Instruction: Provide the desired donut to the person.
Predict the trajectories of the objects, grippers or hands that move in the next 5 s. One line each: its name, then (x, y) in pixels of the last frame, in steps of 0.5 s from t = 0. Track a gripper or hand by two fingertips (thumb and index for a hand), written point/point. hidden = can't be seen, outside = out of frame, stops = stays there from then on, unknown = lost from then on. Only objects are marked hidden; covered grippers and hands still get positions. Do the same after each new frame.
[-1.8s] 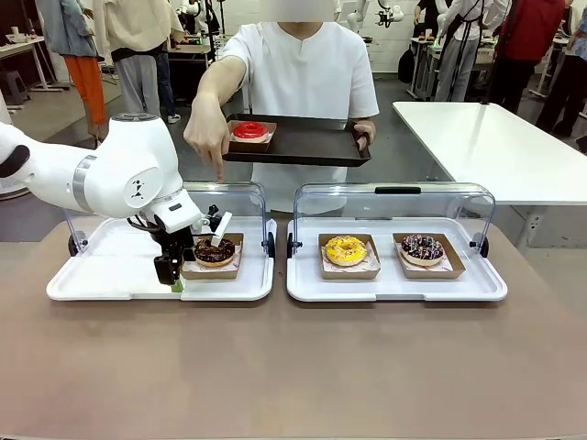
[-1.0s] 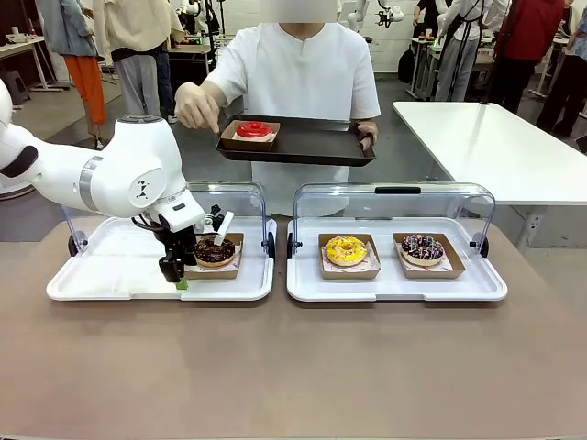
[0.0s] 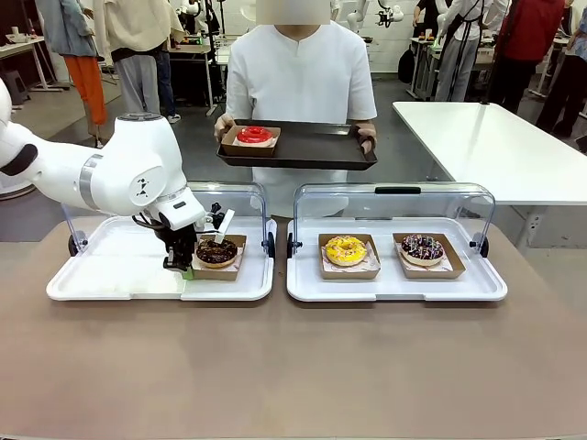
chocolate donut in brown paper box: (216, 257) (202, 261) (187, 249) (177, 219) (178, 206) (179, 206) (180, 206) (198, 191) (243, 154) (290, 126) (287, 141)
black serving tray: (296, 145) (296, 144) (294, 143) (291, 143) (285, 146) (277, 155) (271, 163) (268, 164) stops
red glazed donut in brown paper box: (251, 140) (250, 139) (247, 139) (243, 139) (236, 143) (224, 153) (216, 160) (213, 161) stops
human hand (person's right) on the left: (233, 122)/(222, 139) (232, 121)/(220, 138) (231, 120)/(218, 138) (227, 121)/(213, 138) (220, 124)/(206, 141) (209, 130)/(195, 147) (203, 135)/(188, 152) (200, 136)/(184, 152) (199, 136)/(181, 151) stops
human hand (person's left) on the right: (359, 131)/(365, 151) (358, 129)/(364, 150) (357, 128)/(362, 148) (354, 128)/(359, 148) (352, 129)/(357, 151) (350, 135)/(357, 160) (350, 143)/(356, 170) stops
robot's left gripper: (188, 278)/(189, 277) (180, 272)/(181, 271) (141, 269)/(141, 268) (131, 228)/(131, 228) (135, 222)/(135, 221) (136, 222)/(136, 222) (136, 222)/(136, 222) (138, 216)/(139, 215) (185, 136)/(186, 136) (255, 141)/(256, 140) (257, 155)/(257, 155)

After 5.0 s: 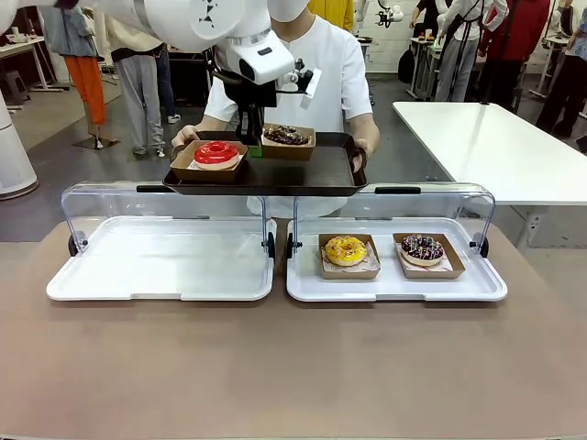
chocolate donut in brown paper box: (287, 141) (287, 157) (286, 158) (284, 157) (282, 157) (284, 152) (304, 143) (343, 133) (390, 121) (428, 110) (461, 120)
black serving tray: (266, 163) (265, 161) (265, 161) (264, 160) (263, 160) (267, 156) (288, 147) (327, 138) (376, 127) (422, 118) (463, 127)
red glazed donut in brown paper box: (210, 160) (209, 159) (209, 159) (208, 159) (207, 159) (212, 154) (238, 144) (287, 136) (351, 129) (419, 123) (473, 132)
human hand (person's right) on the left: (197, 137)/(179, 150) (196, 136)/(178, 149) (196, 136)/(178, 149) (195, 136)/(177, 149) (194, 136)/(176, 149) (196, 133)/(179, 148) (215, 130)/(205, 148) (257, 126)/(256, 142) (317, 122)/(325, 136) (387, 120)/(403, 132) (447, 133)/(461, 144)
human hand (person's left) on the right: (352, 145)/(355, 170) (352, 142)/(354, 168) (351, 142)/(354, 167) (350, 141)/(353, 166) (350, 140)/(352, 165) (349, 137)/(353, 161) (354, 127)/(364, 149) (372, 116)/(389, 137) (391, 103)/(410, 115) (401, 93)/(422, 98) (420, 104)/(437, 109)
robot's left gripper: (257, 155)/(257, 155) (259, 173)/(261, 166) (258, 176)/(265, 149) (258, 173)/(265, 149) (256, 166)/(264, 138) (198, 164)/(215, 134) (134, 206)/(159, 170) (129, 211)/(155, 175) (130, 212)/(156, 175) (130, 212)/(156, 175) (53, 176)/(84, 139)

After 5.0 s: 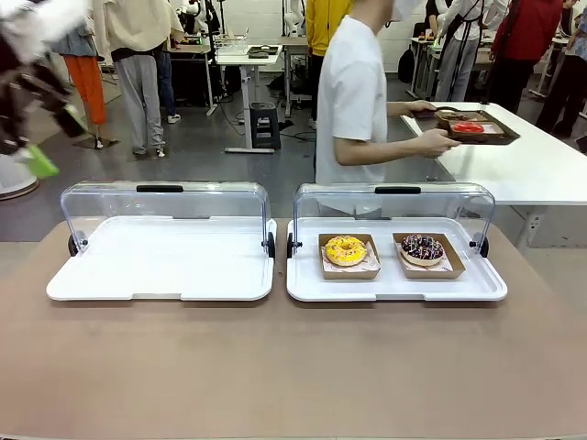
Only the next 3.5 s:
chocolate donut in brown paper box: (461, 120) (491, 133) (504, 148) stops
black serving tray: (463, 127) (496, 139) (509, 156) stops
red glazed donut in brown paper box: (473, 132) (514, 147) (526, 163) stops
human hand (person's right) on the left: (447, 133)/(461, 144) (494, 148)/(502, 159) (514, 167)/(514, 181) (515, 171)/(515, 184) (513, 175)/(509, 186) stops
human hand (person's left) on the right: (420, 104)/(437, 109) (446, 115)/(462, 120) (460, 128)/(476, 135) (459, 131)/(474, 137) stops
robot's left gripper: (53, 176)/(84, 139) outside outside outside outside stops

